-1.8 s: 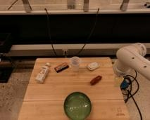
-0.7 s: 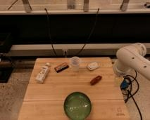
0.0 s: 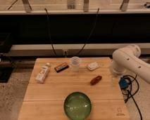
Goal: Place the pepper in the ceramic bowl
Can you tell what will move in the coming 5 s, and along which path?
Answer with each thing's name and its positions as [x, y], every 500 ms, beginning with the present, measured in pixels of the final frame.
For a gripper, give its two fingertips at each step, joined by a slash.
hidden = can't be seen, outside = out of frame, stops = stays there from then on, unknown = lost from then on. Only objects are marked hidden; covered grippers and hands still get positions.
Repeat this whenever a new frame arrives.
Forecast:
robot's right gripper: [112, 86]/[108, 70] [108, 86]/[103, 71] [105, 86]/[100, 72] [103, 87]/[97, 73] [101, 87]/[95, 74] [101, 88]/[94, 75] [100, 88]/[94, 76] [100, 89]/[93, 77] [98, 88]/[93, 78] [96, 84]/[95, 81] [96, 83]/[95, 83]

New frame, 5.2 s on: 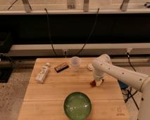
dark red pepper: [97, 82] [96, 82] [94, 82] [92, 83] [88, 85] [86, 87] [83, 89] [83, 90] [82, 91] [82, 92] [81, 93]
robot's right gripper: [95, 83]/[95, 83] [95, 84]/[94, 83] [93, 84]/[92, 83] [90, 85]/[89, 84] [87, 87]/[86, 86] [85, 89]/[84, 88] [83, 90]/[82, 90] [82, 92]/[81, 91] [81, 92]/[81, 91] [81, 93]/[80, 92] [80, 94]/[79, 93]

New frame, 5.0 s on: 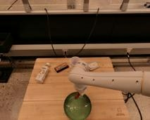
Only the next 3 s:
dark red pepper: [81, 93] [79, 94] [78, 95] [77, 95] [76, 97] [75, 102] [74, 108]
robot's right gripper: [80, 94]/[79, 93] [81, 96]/[76, 92] [79, 96]/[76, 94] [79, 99]/[73, 94] [80, 101]/[71, 94] [82, 103]/[68, 93] [82, 104]/[68, 93]

